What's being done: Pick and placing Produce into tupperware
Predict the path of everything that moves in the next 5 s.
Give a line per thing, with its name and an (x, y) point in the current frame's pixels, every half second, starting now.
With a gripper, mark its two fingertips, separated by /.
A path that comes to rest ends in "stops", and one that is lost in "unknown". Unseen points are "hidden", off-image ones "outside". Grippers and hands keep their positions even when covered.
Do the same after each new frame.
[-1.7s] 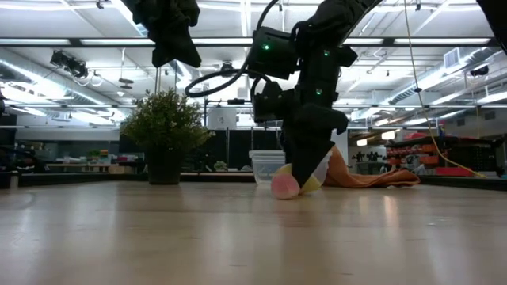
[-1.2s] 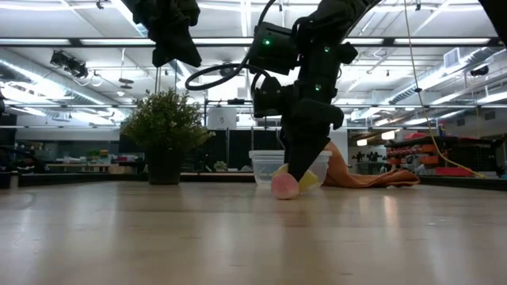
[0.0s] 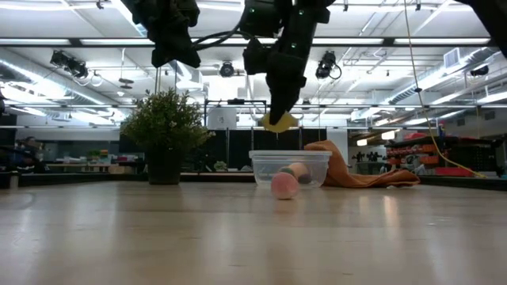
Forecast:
yellow lemon: (279, 121) (280, 134) (280, 147) (271, 151) (270, 154) (272, 159) (272, 166) stops
robot's right gripper: (275, 125)/(276, 127) (276, 128)/(282, 130) (271, 149)/(282, 152) (258, 150)/(271, 155) (260, 155)/(274, 160) (260, 160)/(273, 165) (260, 170)/(274, 174) (265, 172)/(279, 175) stops

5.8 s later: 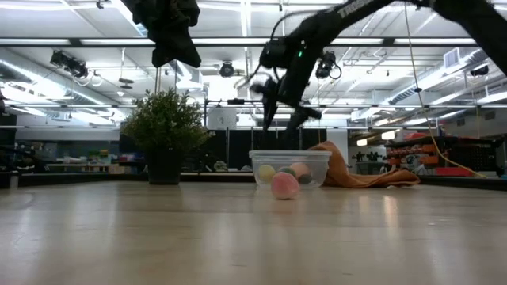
robot's left gripper: (199, 66)/(200, 63) (199, 66)/(200, 63) (202, 59)/(203, 55) (242, 21)/(243, 16) (320, 19)/(323, 11) (323, 70)/(327, 63) (305, 136)/(310, 128) (289, 169)/(295, 166) (284, 185)/(293, 184) (289, 184)/(299, 183) (289, 184)/(298, 183)
robot's right gripper: (264, 134)/(280, 140) (324, 76)/(326, 77) (390, 61)/(390, 61) (474, 95)/(474, 95) outside (503, 82)/(503, 82) (503, 83)/(503, 83) (498, 85)/(498, 85) (496, 85)/(496, 85) (492, 85)/(492, 85) (491, 85)/(491, 85)

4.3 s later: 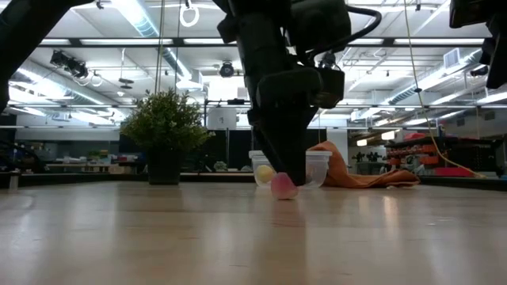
pink peach: (285, 186) (285, 186) (285, 186) (285, 186) (290, 175) (302, 129) (301, 102) (284, 115) (278, 128) (271, 142) (269, 153)
robot's left gripper: (289, 184)/(299, 183) (289, 184)/(298, 183) (285, 195)/(293, 196) (285, 195)/(292, 196) (287, 192)/(292, 192) (313, 125)/(320, 121) (296, 110)/(304, 107) (279, 117)/(288, 113) (263, 131)/(272, 129) (266, 149)/(274, 148) (266, 151)/(274, 150)
robot's right gripper: (492, 85)/(492, 85) (491, 85)/(491, 85) (491, 85)/(491, 85) (488, 85)/(488, 85) (487, 85)/(487, 85) (487, 85)/(487, 85) (482, 84)/(482, 84) (478, 84)/(478, 84) (476, 84)/(476, 84) stops

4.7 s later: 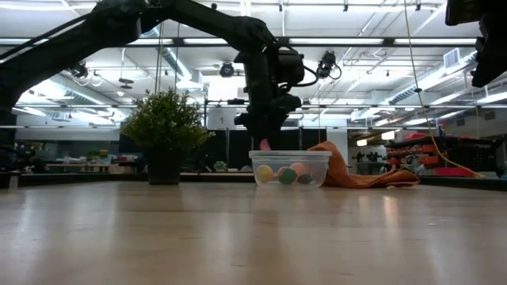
pink peach: (269, 147) (269, 156) (269, 165) (270, 169) (271, 169) (271, 169) (270, 176) stops
robot's left gripper: (264, 150)/(272, 149) (267, 157)/(275, 156) (266, 169)/(274, 169) (267, 172)/(275, 172) (268, 172)/(276, 172) (268, 172)/(276, 172) (267, 172)/(276, 172) (273, 164)/(280, 163) (317, 84)/(325, 78) outside outside

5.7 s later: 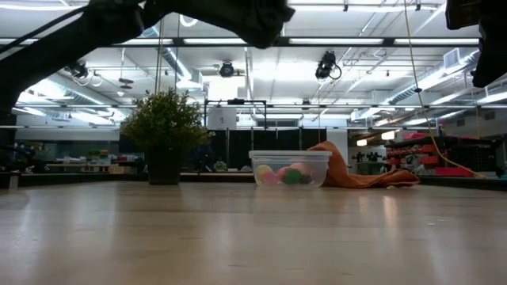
robot's right gripper: (476, 83)/(476, 83) (476, 84)/(476, 84) (477, 85)/(477, 85) (471, 84)/(471, 84) (471, 84)/(471, 84) (491, 85)/(491, 85) (490, 86)/(490, 86) (484, 85)/(484, 85) (472, 84)/(472, 84) (469, 84)/(469, 84) (459, 82)/(459, 82)

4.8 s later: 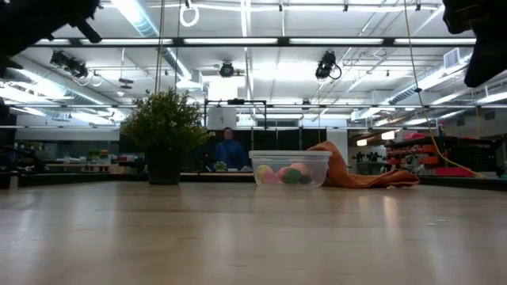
robot's left gripper: outside (140, 28)/(140, 27) (140, 42)/(140, 41) (129, 73)/(128, 73) (124, 95)/(123, 94) (125, 97)/(124, 96) (127, 89)/(125, 87) stops
robot's right gripper: (468, 84)/(468, 84) (449, 80)/(449, 80) (449, 80)/(449, 80) (449, 80)/(449, 80) (439, 77)/(439, 77) (421, 42)/(421, 42) (421, 3)/(421, 3) (401, 21)/(401, 21) (393, 32)/(393, 32) (397, 12)/(397, 12) (404, 14)/(404, 14)

